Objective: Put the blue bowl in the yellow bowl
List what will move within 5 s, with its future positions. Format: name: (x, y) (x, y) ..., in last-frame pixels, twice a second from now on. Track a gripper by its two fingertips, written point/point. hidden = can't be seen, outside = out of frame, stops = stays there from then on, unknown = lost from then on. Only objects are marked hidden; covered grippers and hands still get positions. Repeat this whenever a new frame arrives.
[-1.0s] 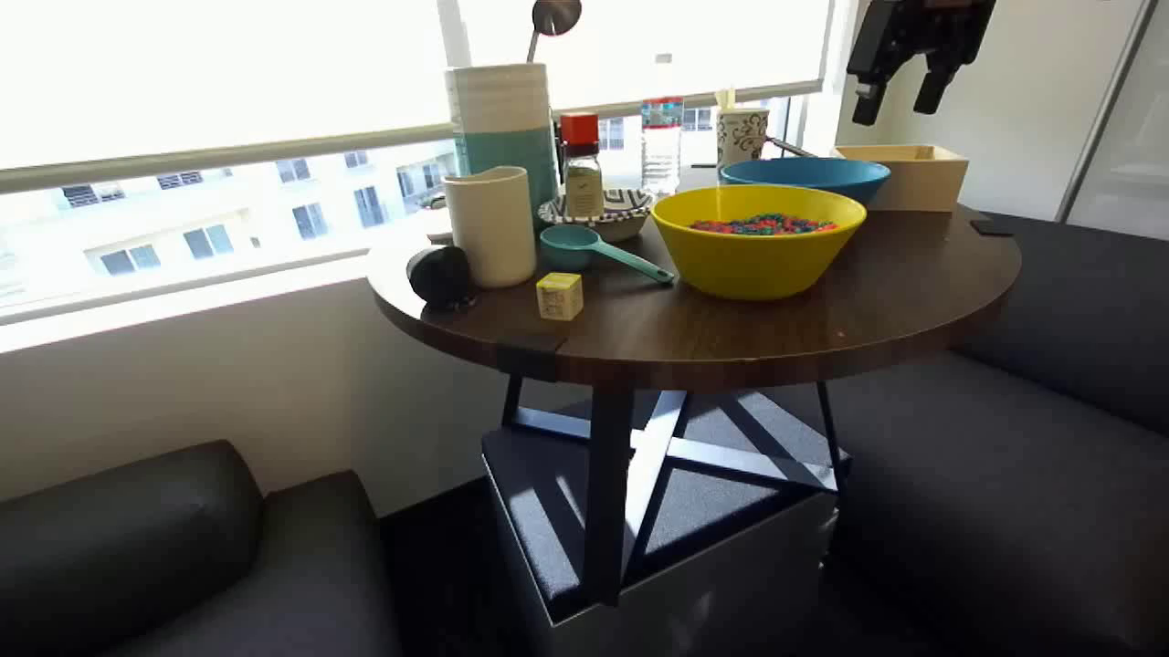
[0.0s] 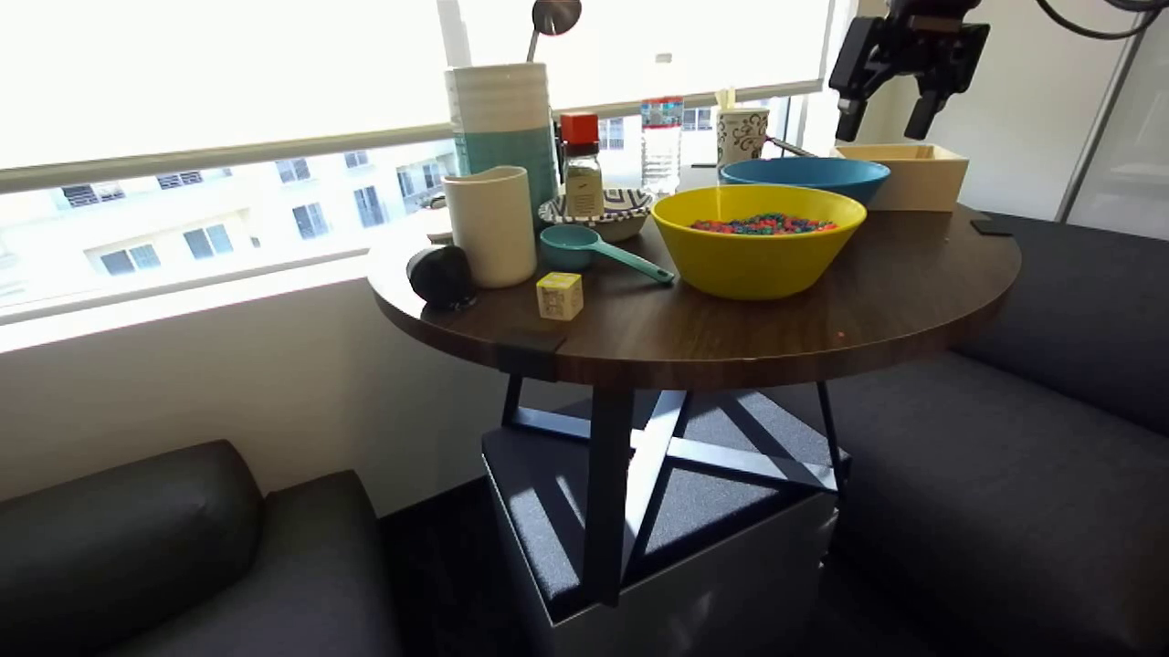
blue bowl: (804, 195) (804, 195) (804, 195) (801, 194) (792, 190) (784, 186) (782, 176) (786, 161) (790, 146) (795, 126) (791, 121)
gripper: (911, 137)/(846, 140) (921, 169)/(848, 165) (918, 172)/(847, 164) (884, 188)/(842, 181) (846, 190)/(839, 188) (832, 186)/(829, 185) (825, 181)/(822, 180) (823, 174)/(820, 173) (833, 152)/(830, 150) (845, 122)/(842, 120) (837, 114)/(834, 112)

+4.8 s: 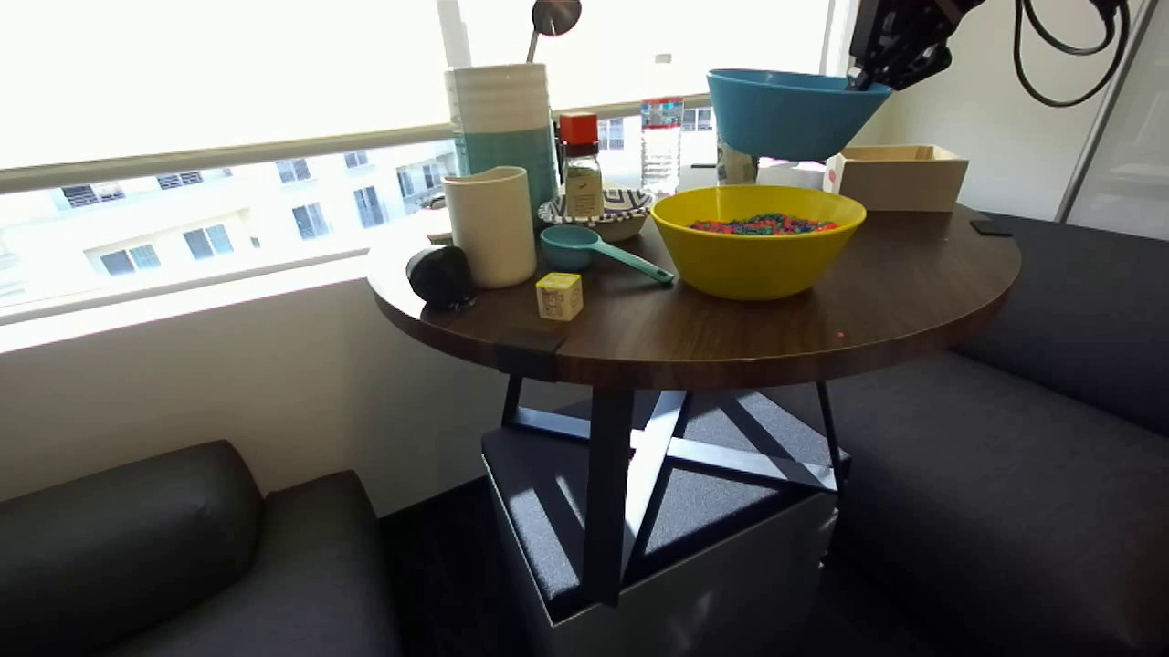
blue bowl: (798, 113) (780, 132) (762, 152) (755, 169) (761, 189) stops
gripper: (843, 116)/(840, 114) (821, 119)/(818, 117) (805, 137)/(802, 136) (790, 148)/(787, 146) (790, 177)/(787, 176) (779, 177)/(778, 176) (770, 178)/(769, 178) (768, 168)/(757, 161) (778, 134)/(760, 118) (792, 105)/(784, 106) (801, 62)/(801, 68)

